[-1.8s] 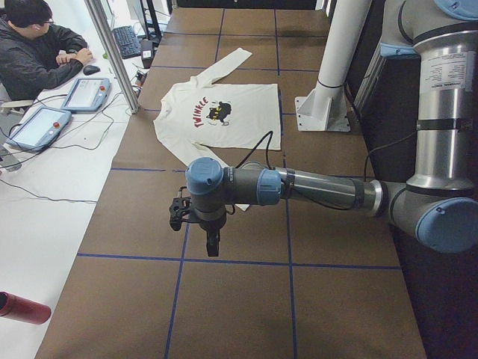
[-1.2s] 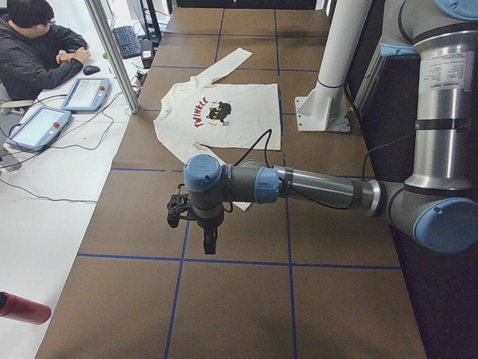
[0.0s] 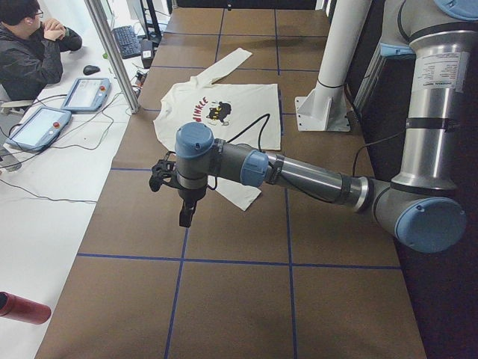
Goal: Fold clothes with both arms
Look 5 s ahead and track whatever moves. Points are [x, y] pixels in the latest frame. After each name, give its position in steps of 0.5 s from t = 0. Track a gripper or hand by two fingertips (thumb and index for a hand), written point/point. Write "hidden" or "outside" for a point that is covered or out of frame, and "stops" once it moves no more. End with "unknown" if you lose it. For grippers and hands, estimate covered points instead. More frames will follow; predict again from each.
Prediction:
hand on the right: [48, 23]/[45, 28] [47, 22]/[44, 27] [47, 22]/[43, 26] [47, 22]/[44, 26] [49, 17]/[45, 16] [50, 15]/[47, 10] [51, 17]/[47, 12] [51, 17]/[48, 11] [51, 17]/[48, 11] [53, 20]/[52, 17] [57, 26]/[60, 30]
robot's right gripper: [231, 17]/[231, 12] [234, 37]/[234, 31] [243, 48]/[244, 42] [245, 52]/[246, 45] [246, 54]/[247, 48] [247, 56]/[247, 49] [247, 56]/[247, 51] [246, 54]/[246, 54] [242, 52]/[242, 52] [225, 58]/[225, 58] [193, 66]/[193, 66]

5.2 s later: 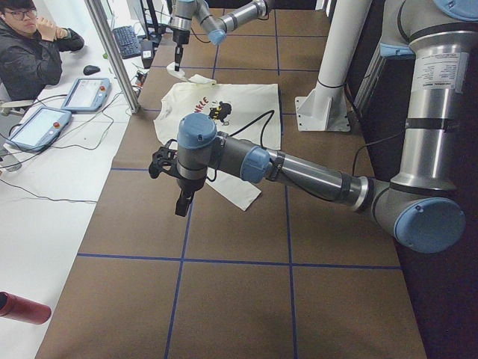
hand on the right: [58, 29]/[63, 35] [59, 29]/[63, 34] [59, 29]/[64, 34] [60, 29]/[64, 34] [59, 28]/[64, 34] [59, 27]/[64, 33] [58, 26]/[63, 33] [59, 24]/[60, 27] [59, 21]/[57, 22] [60, 19]/[53, 16] [60, 18]/[53, 13]
robot's left gripper: [184, 213]/[194, 189] [183, 214]/[193, 190] [183, 215]/[193, 191] [180, 220]/[190, 196] [177, 220]/[187, 195] [186, 205]/[188, 182] [214, 196]/[209, 176] [244, 197]/[235, 180] [253, 201]/[242, 186] [255, 207]/[245, 192] [256, 208]/[246, 193]
robot's right gripper: [179, 72]/[179, 72] [193, 109]/[193, 109] [200, 120]/[200, 119] [195, 120]/[195, 118] [189, 118]/[191, 112] [190, 104]/[194, 97] [191, 74]/[194, 66] [194, 56]/[196, 49] stops

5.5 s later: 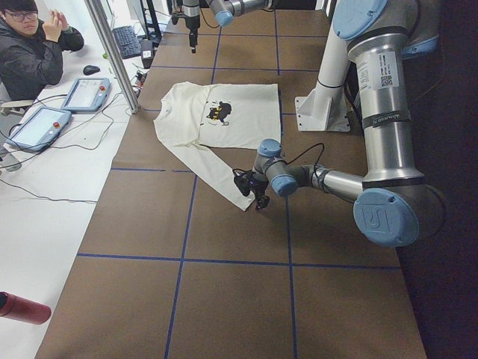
cream long-sleeve cat shirt: [214, 126] [214, 126] [214, 126] [214, 126] [214, 125] [213, 124] [213, 121] [213, 119] [214, 116] stops
hand on the left: [51, 18]/[58, 16] [53, 22]/[61, 21] [55, 25]/[64, 27] [56, 27]/[65, 29] [57, 27]/[65, 30] [58, 24]/[66, 25] [61, 24]/[69, 23] [62, 27]/[73, 27] [63, 28]/[74, 29] [60, 24]/[70, 24] [57, 20]/[66, 20]
hand on the right: [60, 18]/[54, 11] [57, 19]/[52, 14] [55, 20]/[50, 16] [53, 21]/[48, 18] [52, 22]/[47, 19] [54, 18]/[50, 12] [57, 15]/[53, 7] stops
robot's left gripper: [257, 209]/[248, 195] [257, 207]/[248, 196] [256, 204]/[249, 194] [254, 199]/[251, 194] [252, 191]/[252, 191] [239, 179]/[239, 179] [207, 153]/[207, 153] [187, 111]/[187, 111] [178, 62]/[178, 62] [187, 54]/[187, 54] [195, 70]/[194, 66]
robot's right gripper: [195, 55]/[197, 47] [195, 55]/[197, 47] [195, 54]/[197, 47] [195, 55]/[197, 47] [196, 54]/[197, 47] [200, 51]/[202, 44] [210, 47]/[212, 40] [219, 43]/[221, 35] stops

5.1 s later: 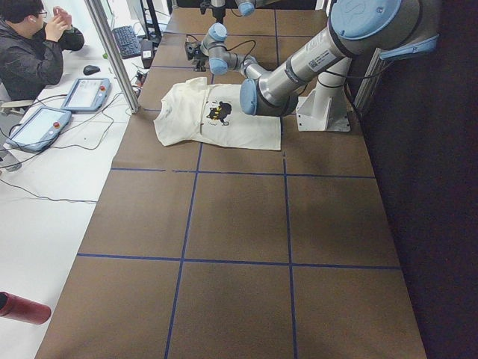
hand on the left: [57, 19]/[65, 19] [52, 20]/[60, 19] [46, 21]/[54, 19] [50, 24]/[58, 22] [61, 30]/[69, 29] [66, 37]/[74, 38] [67, 45]/[75, 49] [68, 48]/[76, 54] stops
hand on the right: [58, 14]/[54, 8] [58, 22]/[57, 21] [58, 31]/[59, 34] [59, 34]/[63, 37] [59, 33]/[66, 32] [64, 40]/[69, 42] [72, 52]/[71, 61] [75, 56]/[72, 68] stops
robot's left gripper: [195, 71]/[194, 65] [198, 82]/[197, 67] [199, 107]/[200, 92] [207, 124]/[211, 109] [209, 123]/[215, 108] [208, 122]/[214, 107] [208, 122]/[214, 107] [208, 123]/[214, 107] [224, 132]/[226, 116] [266, 138]/[262, 123] [280, 148]/[274, 135]
robot's right gripper: [220, 41]/[222, 34] [221, 44]/[222, 37] [231, 58]/[234, 52] [253, 73]/[255, 67] [270, 86]/[272, 79] [276, 90]/[278, 83] [277, 89]/[277, 86] [276, 88]/[276, 87] [273, 84]/[273, 84] [272, 80]/[272, 80] [272, 80]/[272, 80]

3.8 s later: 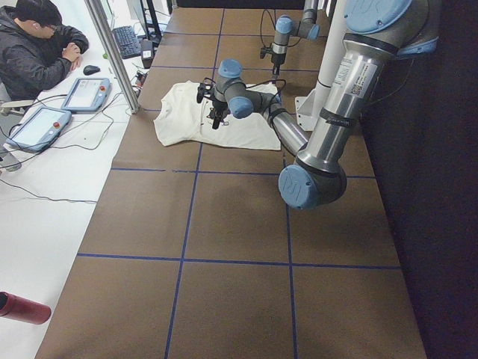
cream long-sleeve cat shirt: [216, 115] [216, 115] [216, 115] [217, 114] [217, 114] [217, 114] [217, 114] [218, 113] [231, 109] stops
hand on the left: [69, 49]/[77, 56] [69, 49]/[77, 56] [69, 49]/[77, 56] [69, 49]/[78, 55] [69, 49]/[77, 56] [69, 49]/[77, 56] [69, 51]/[77, 57] [69, 52]/[76, 57] [67, 61]/[73, 66] [69, 59]/[74, 64] [72, 53]/[77, 57]
hand on the right: [75, 58]/[72, 69] [75, 58]/[72, 69] [75, 58]/[72, 69] [75, 58]/[72, 70] [75, 58]/[72, 69] [75, 58]/[72, 69] [76, 58]/[72, 69] [76, 58]/[72, 70] [96, 65]/[102, 71] [95, 60]/[103, 64] [87, 53]/[94, 54]
robot's left gripper: [214, 128]/[218, 113] [254, 137]/[252, 121] [278, 145]/[273, 131] [280, 153]/[275, 141] [281, 154]/[276, 144] [281, 153]/[277, 146] [279, 148]/[279, 148] [280, 139]/[280, 139] [293, 124]/[293, 124] [306, 117]/[305, 116] [292, 115]/[292, 115]
robot's right gripper: [274, 85]/[274, 85] [272, 81]/[272, 81] [272, 80]/[272, 80] [272, 80]/[272, 80] [271, 80]/[271, 80] [270, 79]/[270, 79] [270, 78]/[270, 78] [271, 75]/[271, 75] [283, 66]/[283, 66] [294, 62]/[294, 62] [274, 57]/[274, 57]

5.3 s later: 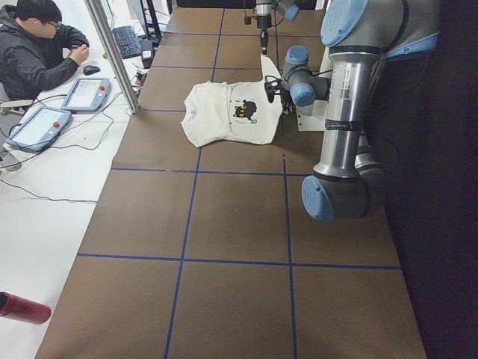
cream long-sleeve cat shirt: [232, 110] [224, 112] [217, 113] stops
hand on the left: [74, 49]/[79, 52] [73, 52]/[78, 55] [71, 54]/[77, 58] [70, 56]/[76, 60] [71, 56]/[77, 59] [77, 54]/[82, 57] [82, 51]/[88, 54] stops
hand on the right: [82, 47]/[88, 47] [84, 50]/[90, 50] [85, 53]/[92, 52] [85, 54]/[92, 53] [86, 54]/[92, 54] [87, 55]/[93, 55] stops
robot's left gripper: [273, 112]/[273, 111] [240, 114]/[239, 114] [206, 129]/[206, 129] [194, 144]/[194, 144] [191, 141]/[191, 141] [191, 140]/[191, 140] [192, 142]/[190, 135] [194, 138]/[191, 124] [199, 129]/[195, 114] stops
robot's right gripper: [254, 57]/[254, 57] [223, 57]/[223, 57] [202, 69]/[202, 69] [198, 72]/[198, 72] [196, 73]/[196, 73] [197, 74]/[197, 74] [196, 75]/[199, 73] [202, 77]/[207, 73] [226, 83]/[229, 78] [234, 87]/[236, 81] [237, 85]/[238, 84]

